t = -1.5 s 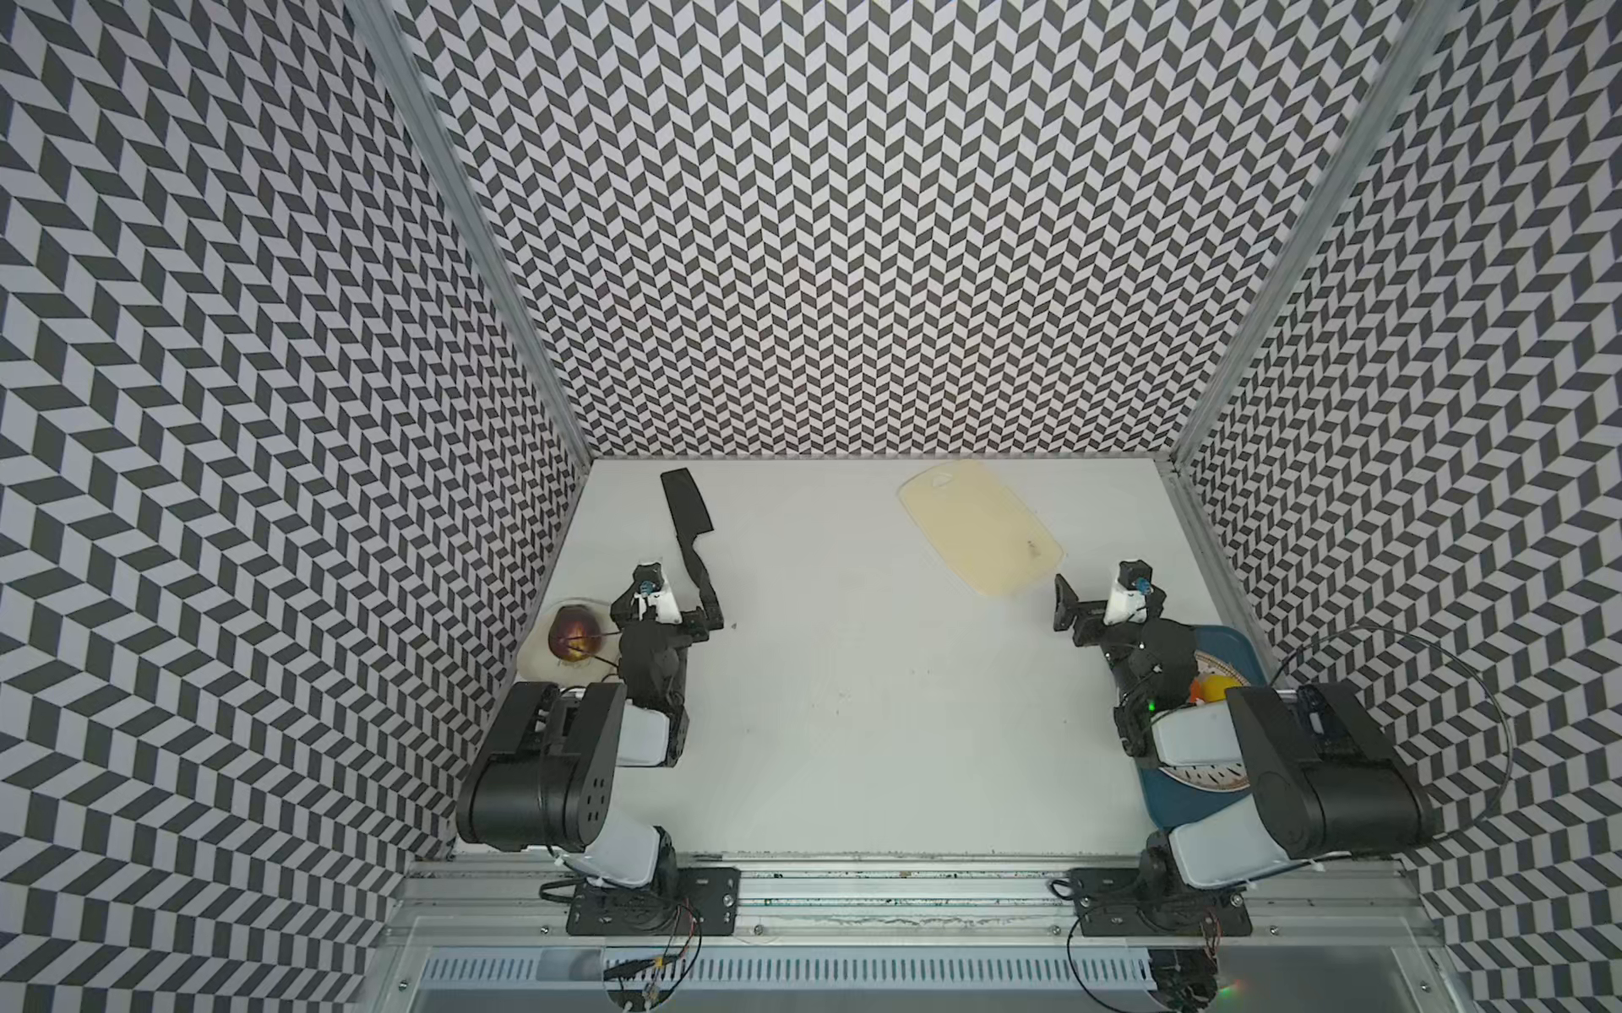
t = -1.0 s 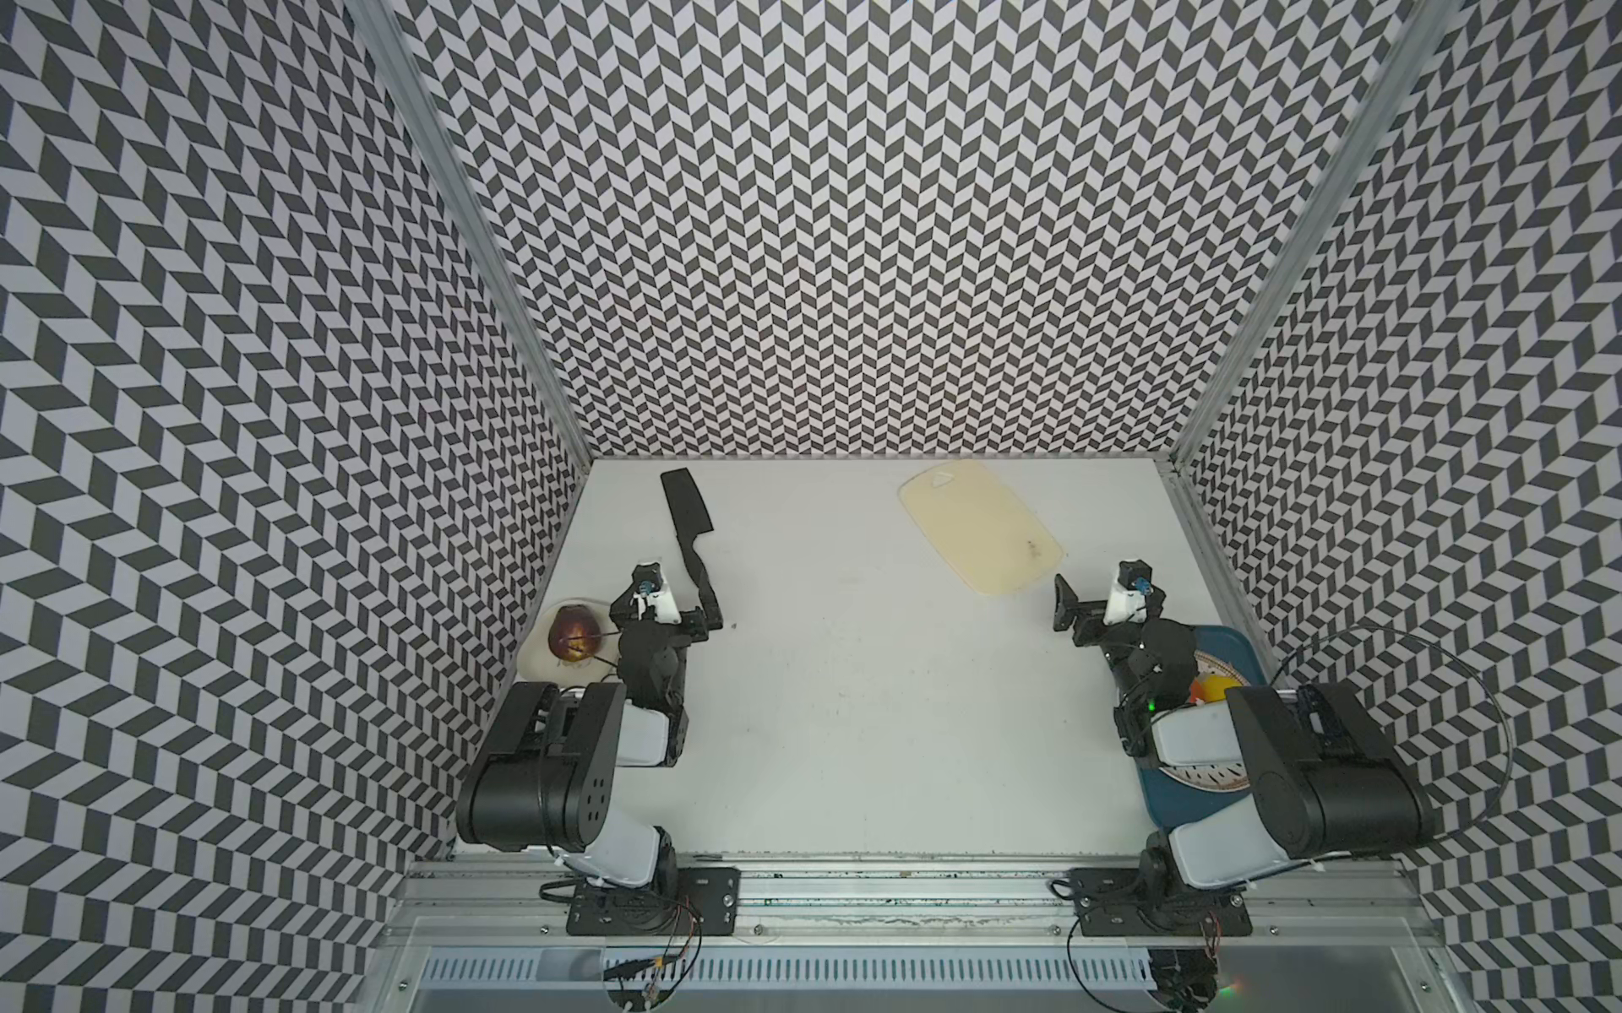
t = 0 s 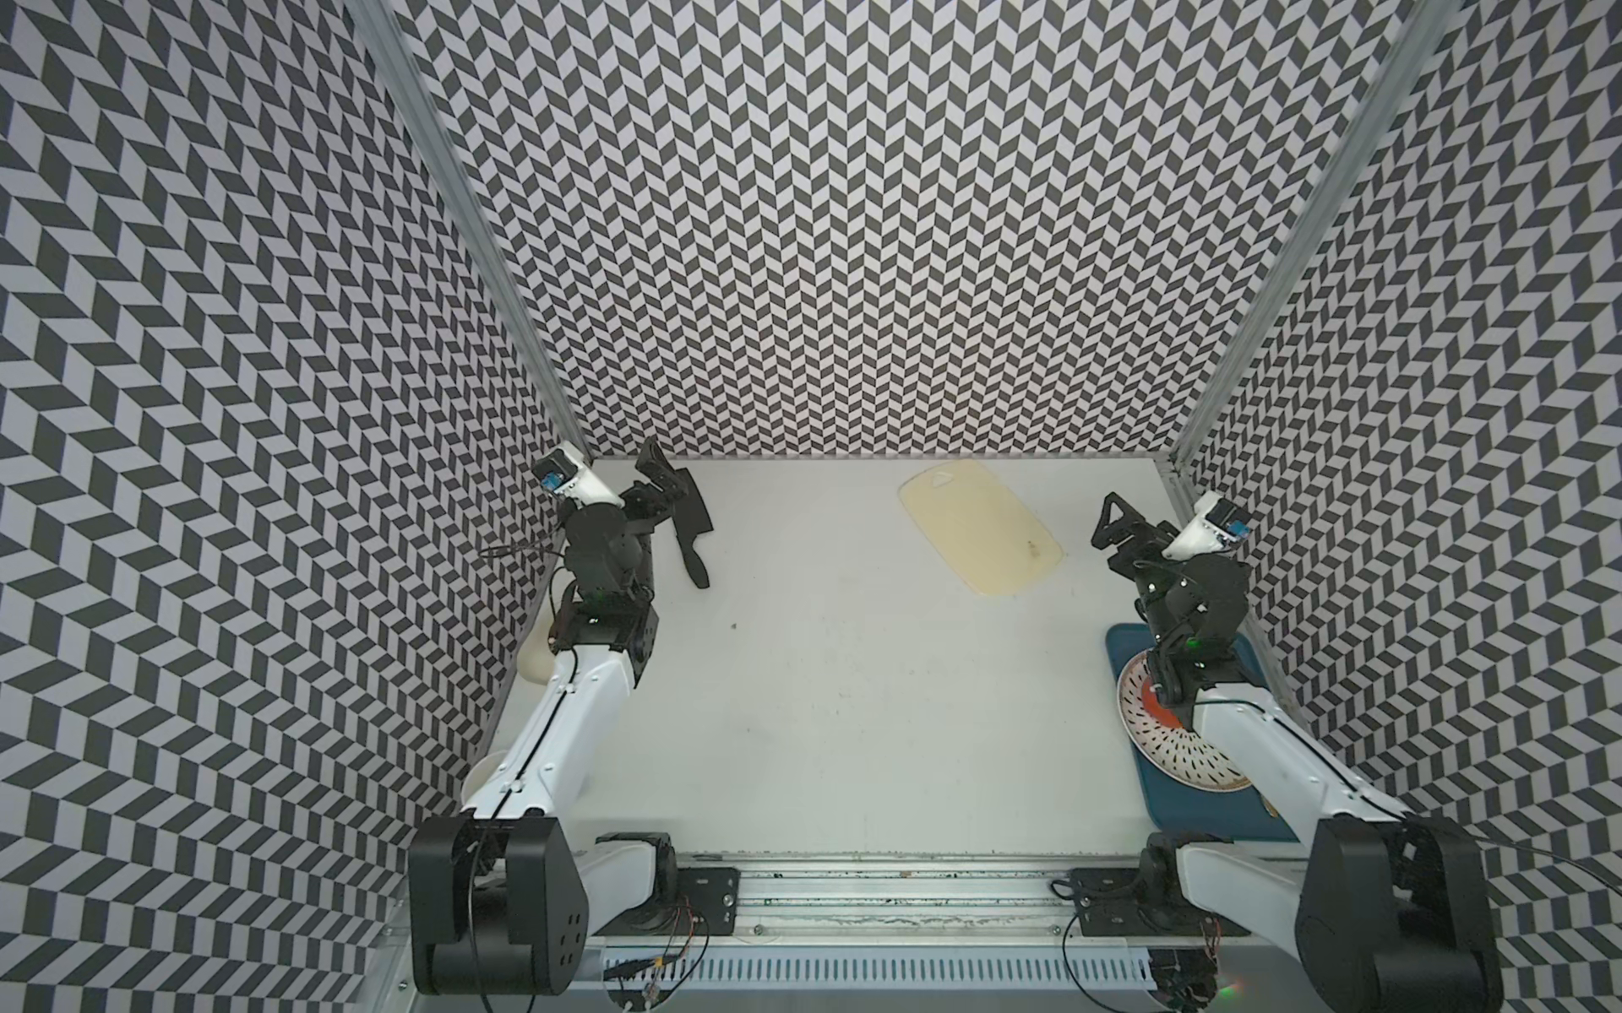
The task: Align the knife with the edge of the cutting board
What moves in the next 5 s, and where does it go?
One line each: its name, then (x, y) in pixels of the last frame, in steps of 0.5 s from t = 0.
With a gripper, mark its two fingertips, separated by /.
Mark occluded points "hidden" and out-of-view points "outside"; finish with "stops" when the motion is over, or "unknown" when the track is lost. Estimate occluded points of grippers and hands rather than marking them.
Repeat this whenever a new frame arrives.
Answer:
cream cutting board: (981, 527) (981, 527) (981, 527) (970, 533) (952, 550) (938, 589) (934, 613) (931, 615) (929, 621) stops
robot's left gripper: (596, 477)/(653, 442) (737, 583)/(791, 557) (753, 602)/(813, 583) (758, 601)/(818, 582) (764, 601)/(824, 584) (766, 599)/(826, 582) (785, 575)/(834, 562) (829, 564)/(873, 556) (846, 578)/(889, 572) (837, 605)/(881, 600) (829, 633)/(874, 626)
robot's right gripper: (1109, 496)/(1158, 523) (1030, 493)/(1073, 518) (998, 465)/(1039, 489) (982, 461)/(1021, 482) (912, 486)/(955, 492) (888, 533)/(931, 534) (940, 522)/(991, 531) (1000, 585)/(1049, 611) (980, 583)/(1025, 607) (970, 587)/(1015, 607) (957, 587)/(1004, 603)

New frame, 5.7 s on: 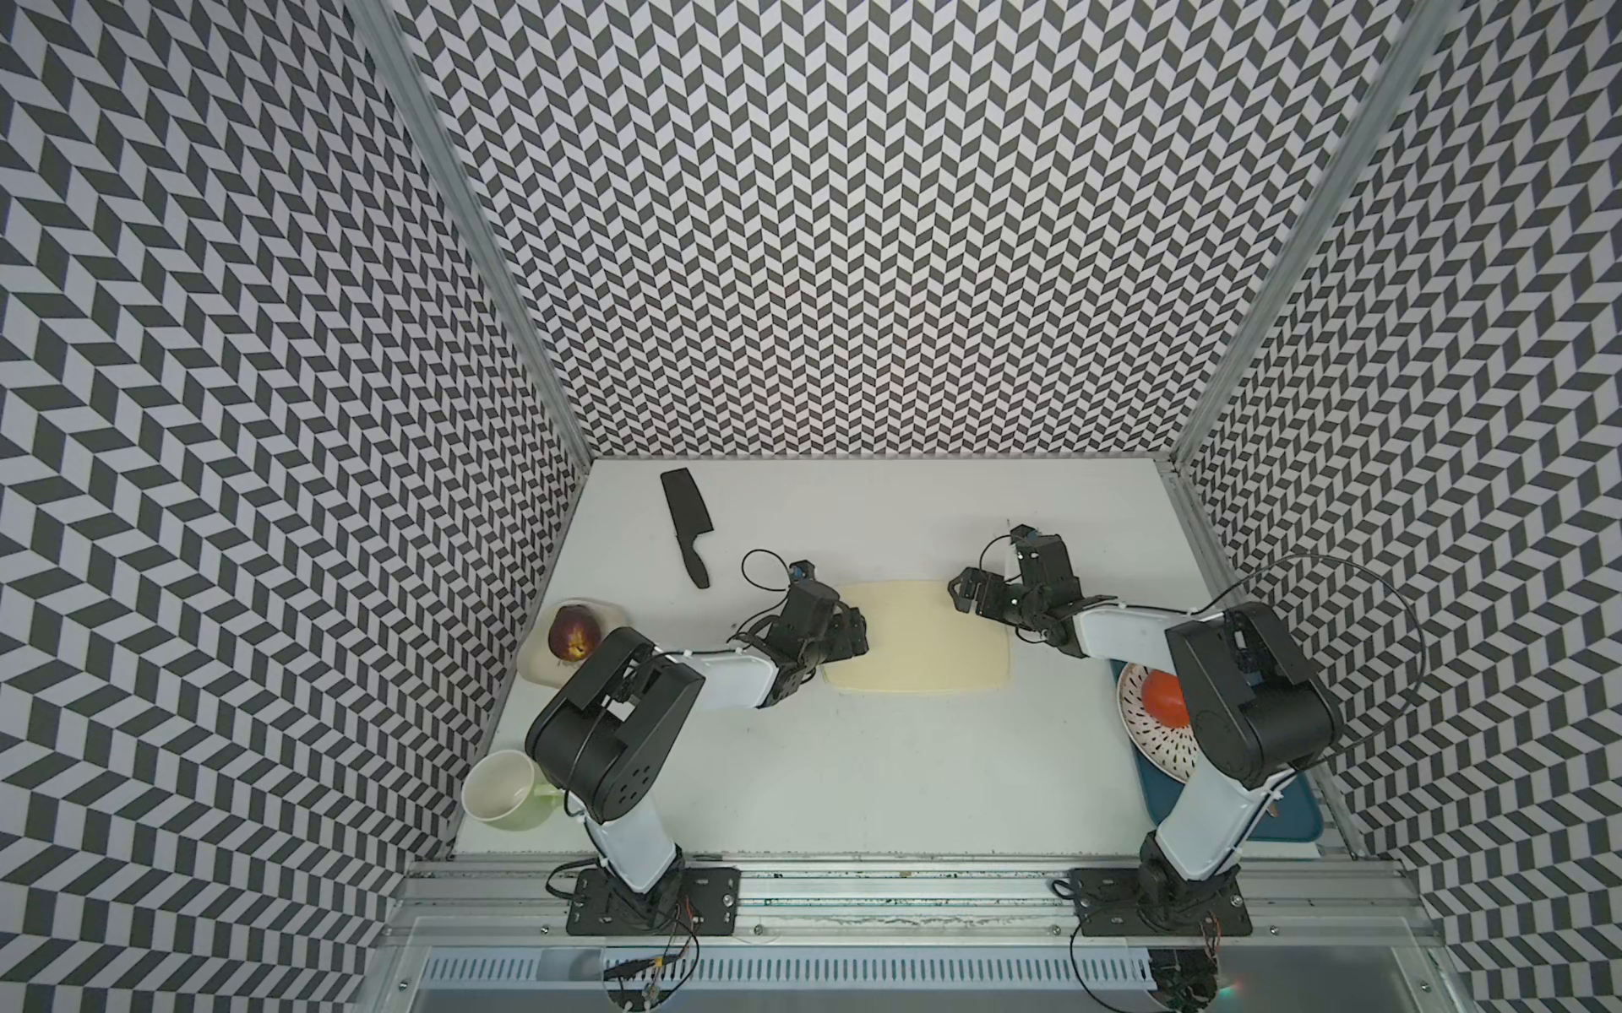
cream cutting board: (915, 636) (892, 631) stops
black cleaver knife: (689, 524) (689, 524) (689, 524) (689, 524) (690, 525) (691, 526) (692, 527) (713, 561) (740, 603) stops
robot's left gripper: (819, 634)/(866, 624) (798, 629)/(845, 617) (790, 631)/(844, 616) (748, 610)/(802, 586) (670, 548)/(707, 519) (663, 559)/(694, 546) (680, 559)/(699, 553) (723, 612)/(741, 608) (723, 637)/(757, 631) (718, 625)/(744, 619) (713, 631)/(742, 625)
robot's right gripper: (947, 587)/(994, 601) (926, 588)/(972, 600) (922, 591)/(969, 603) (946, 561)/(998, 571) (959, 578)/(1010, 585) (960, 578)/(1010, 587) (962, 577)/(1013, 587) stops

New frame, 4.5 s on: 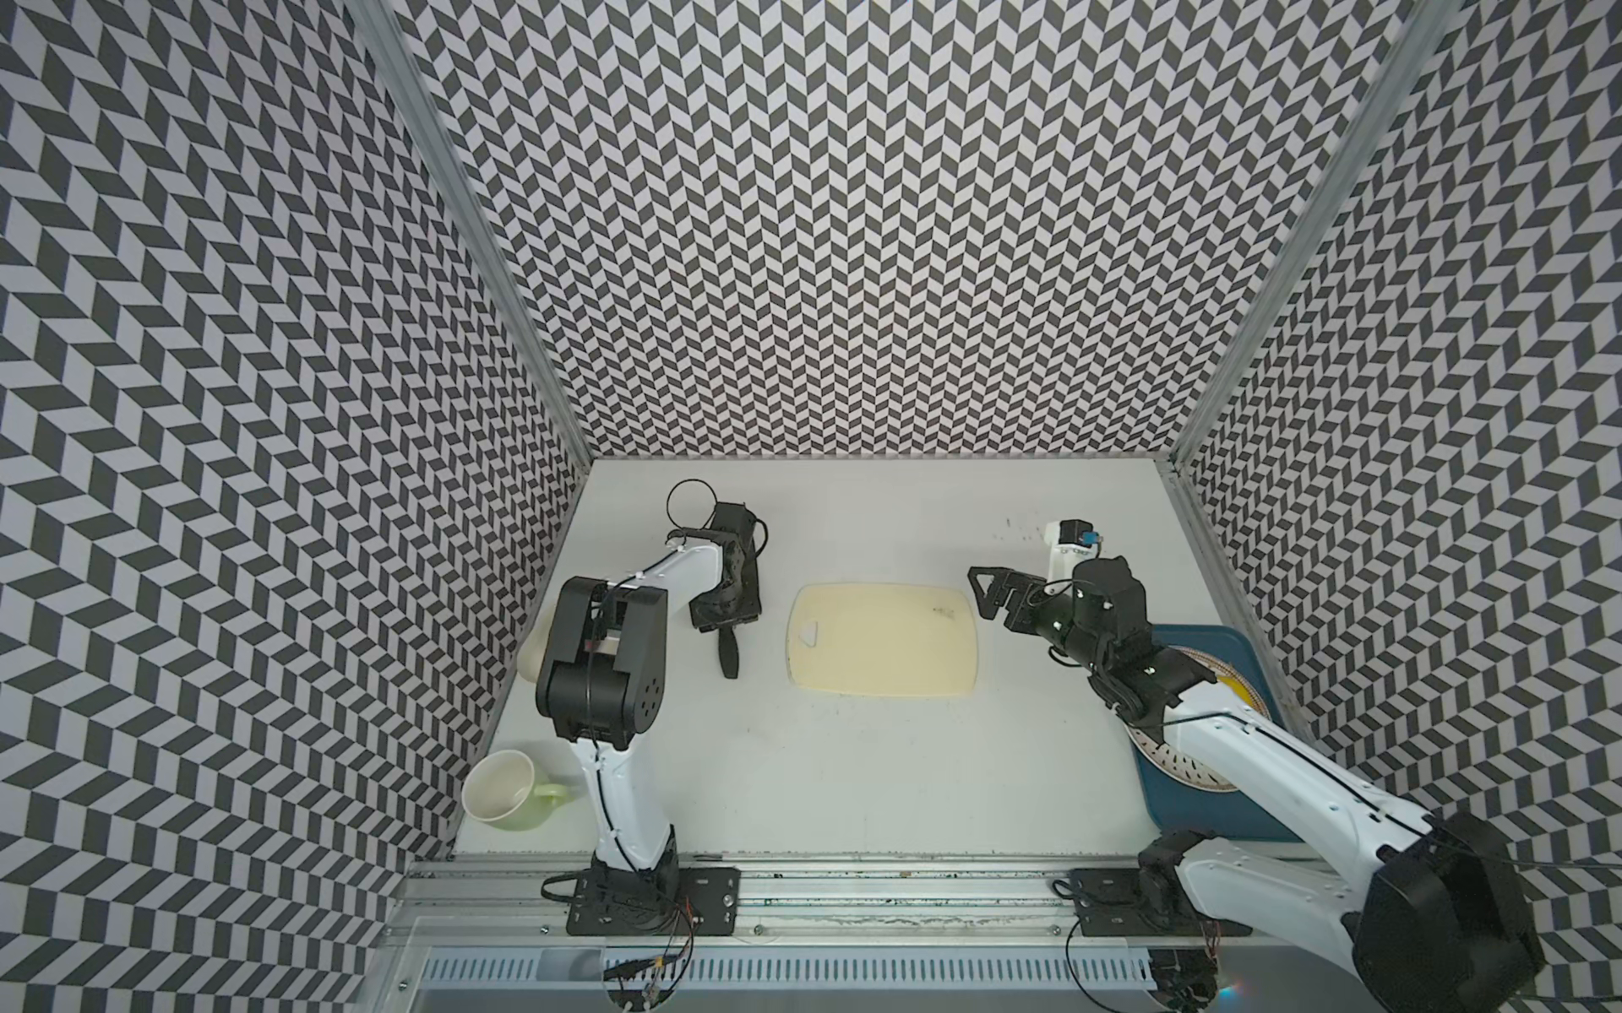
black cleaver knife: (727, 600) (728, 600) (730, 600) (727, 597) (757, 602) (811, 613) (884, 641) (902, 652) (919, 664) (929, 669) (938, 674)
robot's left gripper: (718, 625)/(744, 619) (713, 631)/(742, 625) (716, 632)/(734, 629) (717, 632)/(731, 629) (723, 618)/(737, 615) (801, 645)/(815, 642) (868, 678)/(883, 677) (884, 693)/(899, 692) (905, 700)/(920, 698) (920, 708)/(935, 707) (925, 711)/(940, 709)
robot's right gripper: (970, 572)/(1021, 582) (972, 571)/(1022, 582) (974, 569)/(1025, 580) (974, 569)/(1025, 580) (975, 571)/(1026, 583) (999, 566)/(1054, 585) (1034, 560)/(1089, 588) (1019, 602)/(1070, 621) stops

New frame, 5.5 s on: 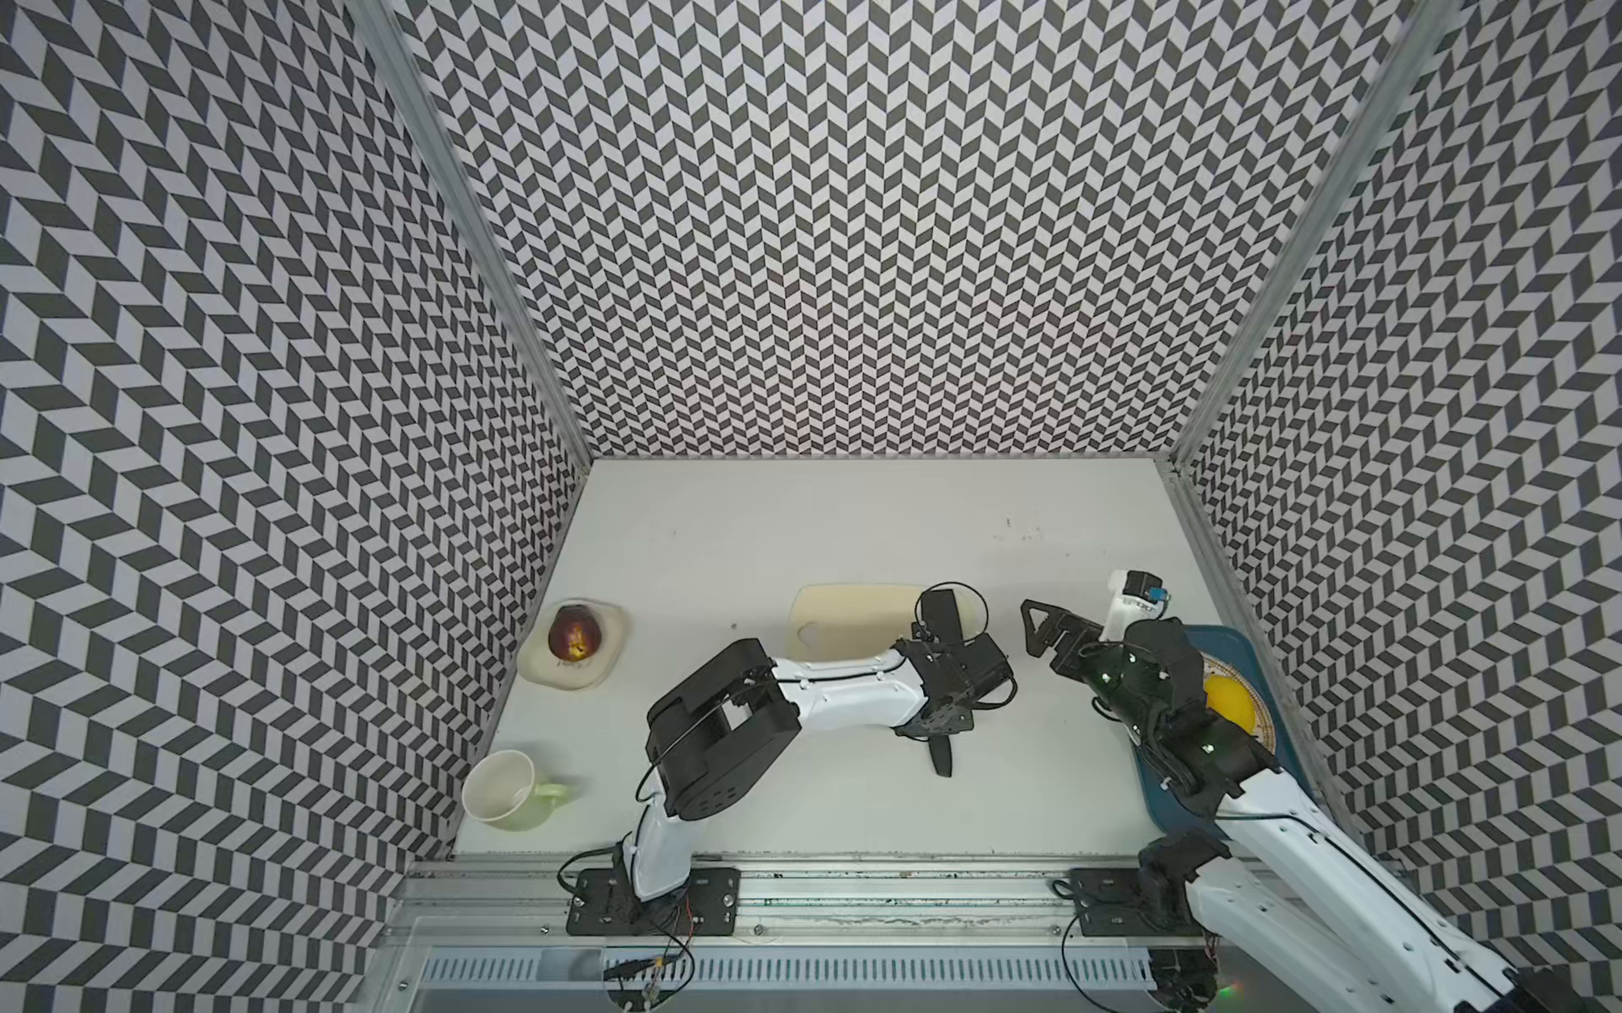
robot's left gripper: (928, 715)/(943, 713) (935, 711)/(951, 710) (934, 711)/(950, 709) (925, 710)/(960, 705) (875, 722)/(908, 716) (827, 714)/(856, 705) stops
robot's right gripper: (1025, 604)/(1076, 624) (1026, 603)/(1076, 624) (1026, 603)/(1076, 624) (1026, 603)/(1077, 623) (993, 619)/(1044, 629) (932, 666)/(986, 660) (922, 705)/(977, 696) (923, 731)/(958, 724) (927, 733)/(950, 727) (929, 726)/(950, 721) (923, 724)/(957, 715)

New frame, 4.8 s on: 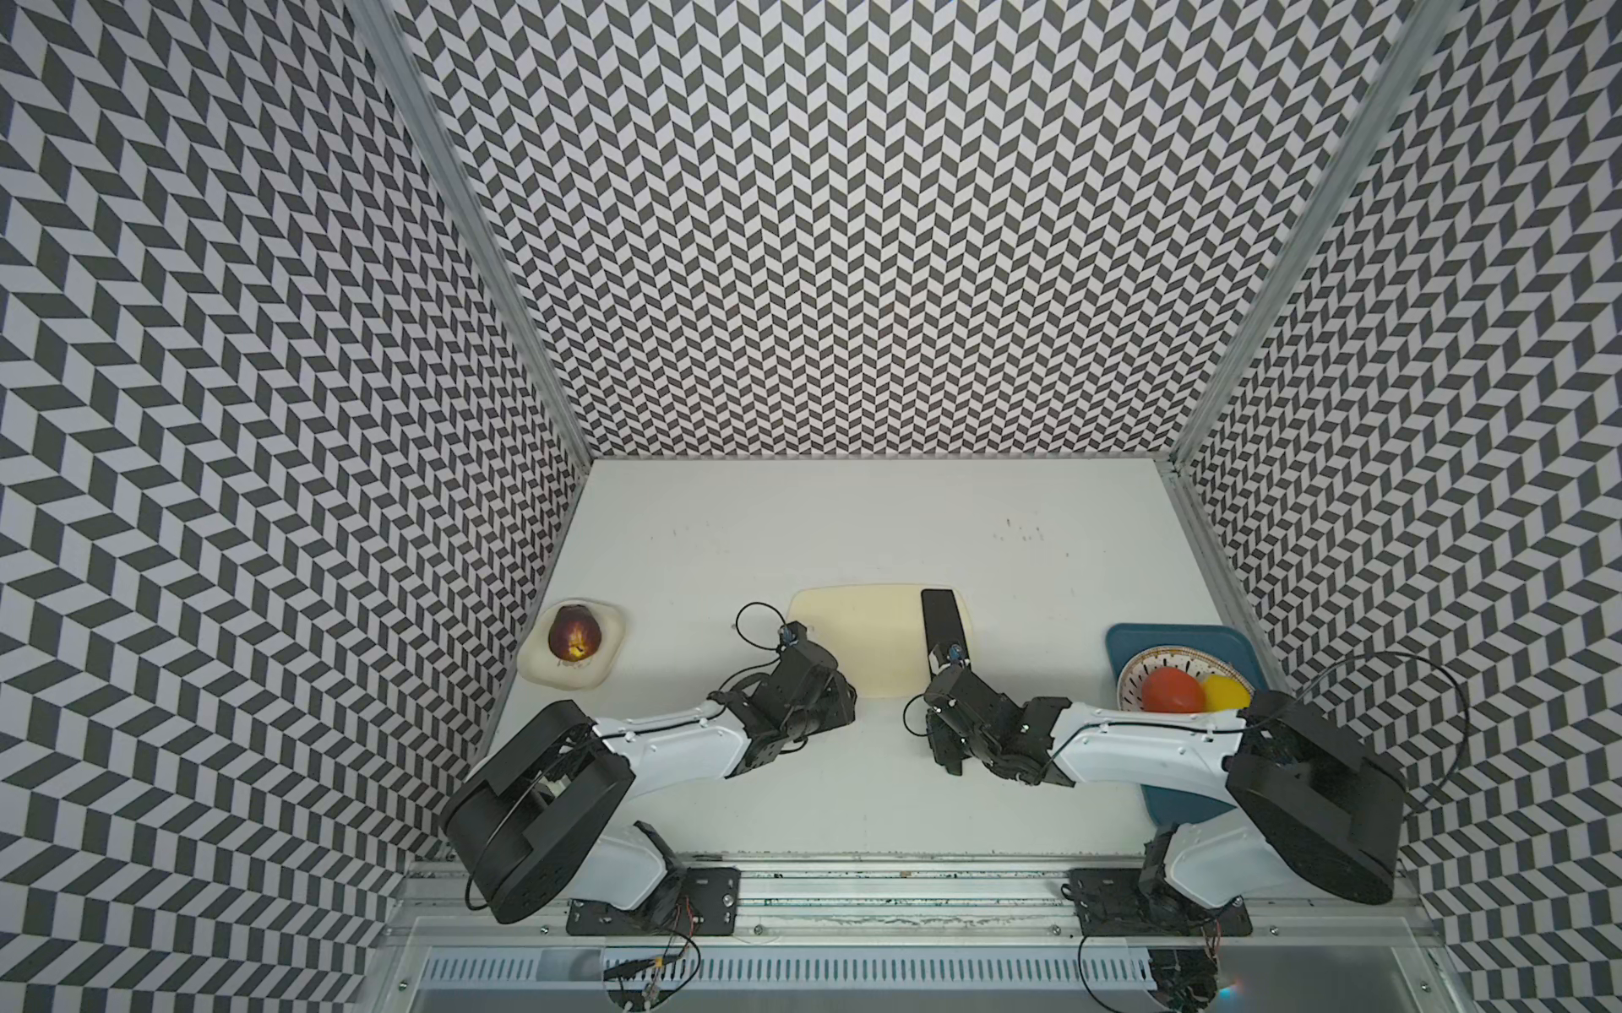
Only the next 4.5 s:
robot's left gripper: (827, 703)/(855, 695) (828, 703)/(856, 695) (825, 705)/(855, 697) (814, 666)/(871, 651) (744, 569)/(799, 540) (613, 578)/(672, 543) (599, 599)/(656, 570) (629, 579)/(687, 562) (645, 588)/(708, 582) (642, 587)/(705, 579)
robot's right gripper: (928, 724)/(950, 717) (928, 699)/(972, 689) (936, 687)/(983, 680) (945, 655)/(1008, 654) (1003, 566)/(1074, 575) (1053, 567)/(1122, 576) (1080, 573)/(1148, 583) stops

